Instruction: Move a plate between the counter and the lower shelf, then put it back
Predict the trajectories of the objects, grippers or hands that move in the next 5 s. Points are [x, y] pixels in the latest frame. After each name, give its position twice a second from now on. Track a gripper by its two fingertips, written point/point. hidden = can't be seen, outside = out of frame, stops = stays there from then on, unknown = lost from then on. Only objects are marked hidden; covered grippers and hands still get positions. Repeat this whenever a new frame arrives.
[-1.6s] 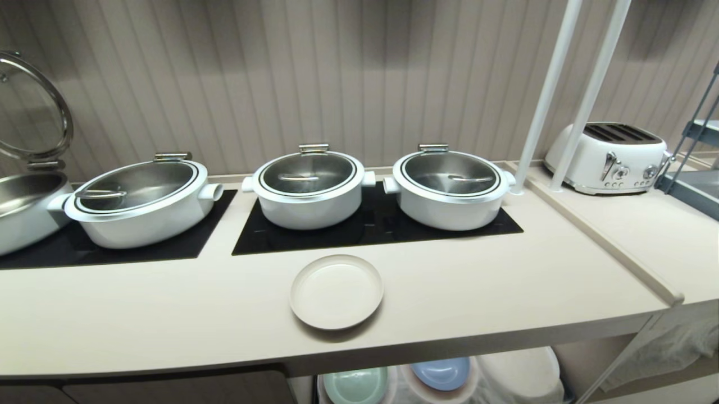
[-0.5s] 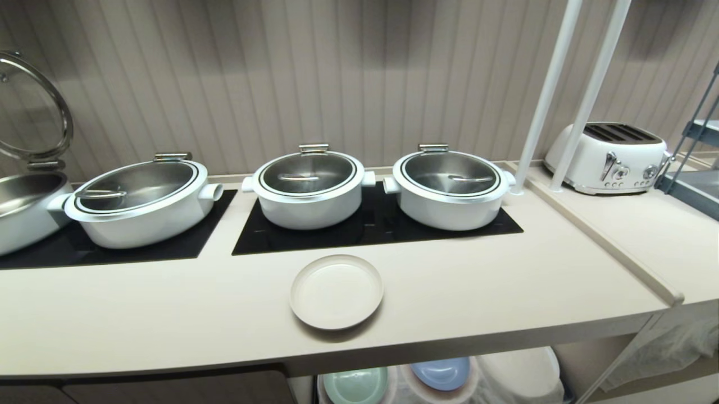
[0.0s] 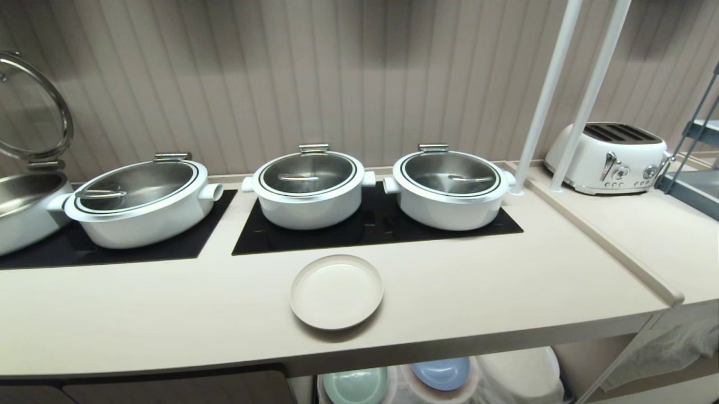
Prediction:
beige plate: [337, 292] [338, 292] [339, 293] [318, 293] [273, 293] [247, 292] stops
robot's left gripper: outside outside outside outside outside outside outside outside outside outside outside/[1, 279]

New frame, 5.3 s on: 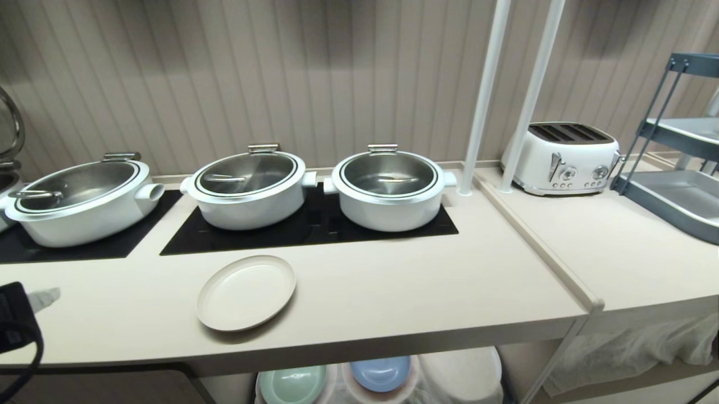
robot's left gripper: [54, 296]/[56, 295] [104, 306]/[106, 305] [147, 304]/[149, 303] [159, 304]/[190, 290] [160, 306]/[206, 289] [163, 306]/[213, 291] [174, 303]/[223, 290] [182, 304]/[232, 291] [189, 303]/[225, 293] [204, 297]/[206, 297] [199, 298]/[200, 297]

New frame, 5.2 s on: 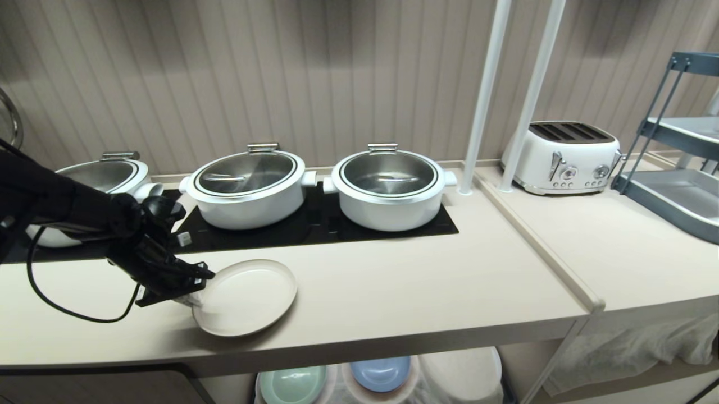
beige plate: [245, 297] [239, 310] [225, 342] [213, 381] [209, 402] stops
robot's left gripper: [195, 305]/[197, 305] [186, 319]/[187, 318] [165, 354]/[167, 353] outside outside outside outside stops

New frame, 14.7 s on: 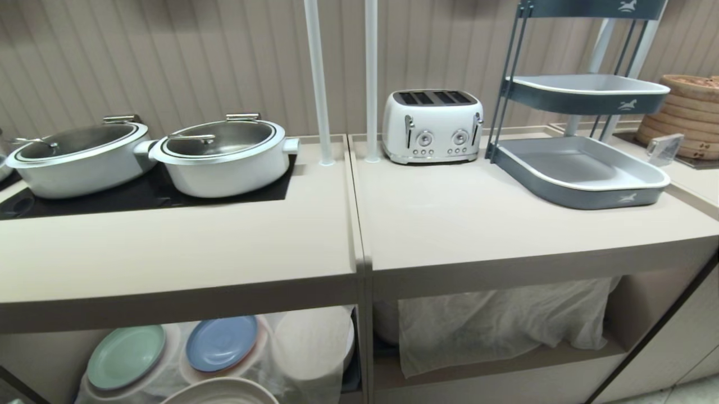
beige plate: [209, 403] [210, 403] [211, 403] [211, 403] [211, 403] [211, 403] [211, 403] [212, 403] [223, 387] [240, 363] [256, 338]
robot's left gripper: outside outside outside outside outside outside outside outside outside outside [191, 357]/[193, 356]

